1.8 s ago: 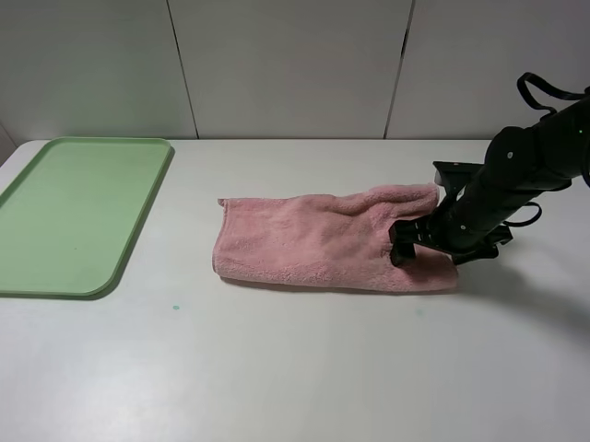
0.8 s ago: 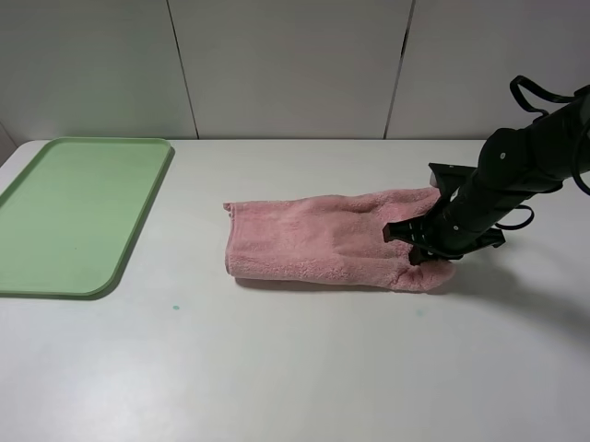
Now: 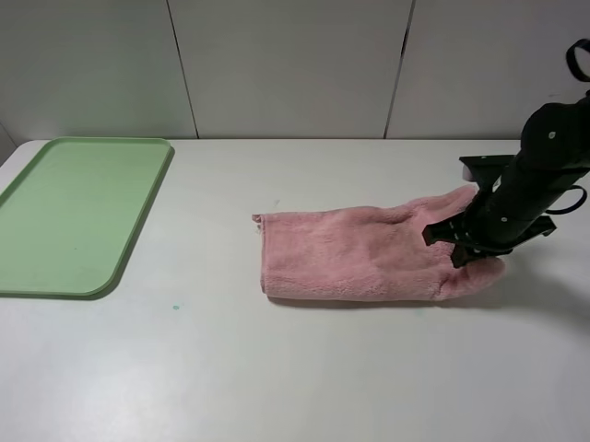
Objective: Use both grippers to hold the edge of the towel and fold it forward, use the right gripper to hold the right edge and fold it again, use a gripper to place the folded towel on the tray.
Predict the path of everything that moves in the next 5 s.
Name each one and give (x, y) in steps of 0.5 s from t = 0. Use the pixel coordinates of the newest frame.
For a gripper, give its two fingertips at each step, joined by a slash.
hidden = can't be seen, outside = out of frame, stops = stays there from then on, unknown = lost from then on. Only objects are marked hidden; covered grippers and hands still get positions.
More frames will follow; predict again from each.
pink towel: (378, 250) (448, 246) (439, 247) (410, 248) (394, 244) (381, 242) (374, 242) (370, 241) stops
right gripper: (456, 267)/(465, 266) (531, 245)/(539, 244) (504, 240)/(513, 239) (445, 246)/(454, 245) (421, 236)/(429, 234) (397, 233)/(405, 231) (377, 238)/(385, 236) (363, 238)/(372, 236) (338, 228)/(376, 227) (322, 220)/(384, 220) (328, 197)/(392, 195)

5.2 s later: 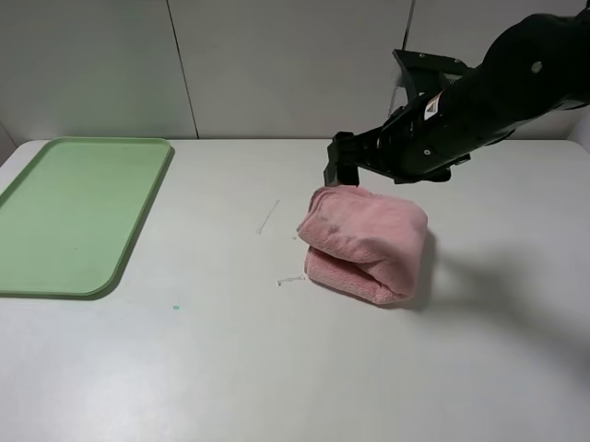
right gripper: (331, 187)/(396, 183) (384, 203)/(410, 201) (462, 229)/(487, 234) (535, 264)/(551, 282) outside outside outside outside outside outside outside

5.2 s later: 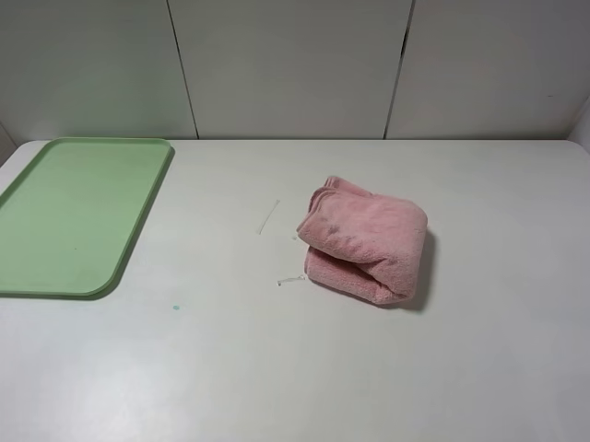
left gripper: outside outside outside outside outside (71, 226)/(35, 262) (167, 195)/(115, 229) (246, 185)/(185, 216) (303, 203)/(244, 228) (359, 220)/(303, 240) (365, 234)/(312, 247)

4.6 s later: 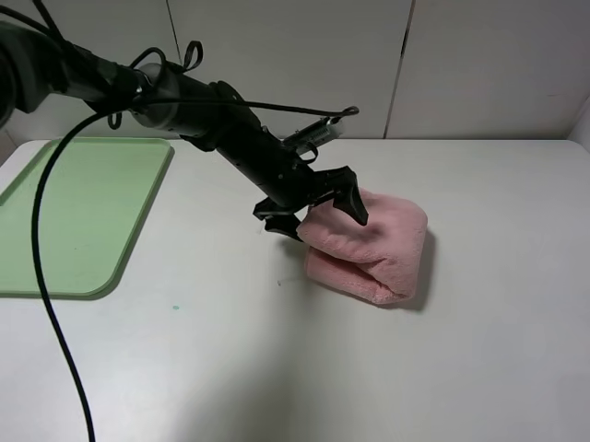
pink towel: (365, 241) (365, 241) (368, 243) (365, 244) (363, 244) (348, 243) (301, 213) (231, 204) (164, 197) (114, 193) (83, 194)
left gripper: (365, 223)/(308, 241) (365, 236)/(312, 248) (371, 243)/(320, 251) (355, 250)/(333, 254) (348, 252)/(337, 255) (334, 248)/(324, 251) (293, 213)/(285, 216) (223, 204)/(215, 207) (156, 196)/(148, 199) (104, 194)/(97, 198) (72, 195)/(65, 199)

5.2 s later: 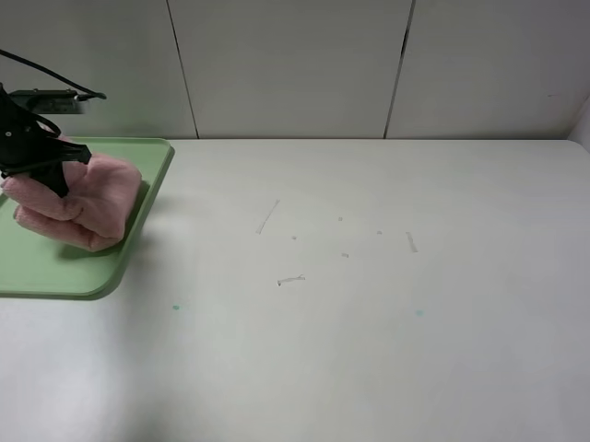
pink towel: (75, 196) (71, 200) (67, 208) stops
left gripper: (64, 196)/(56, 200) (70, 197)/(39, 200) (82, 200)/(7, 200) (72, 197)/(2, 196) (51, 181)/(0, 181) (28, 180)/(0, 183) (6, 208)/(0, 212) outside outside outside outside

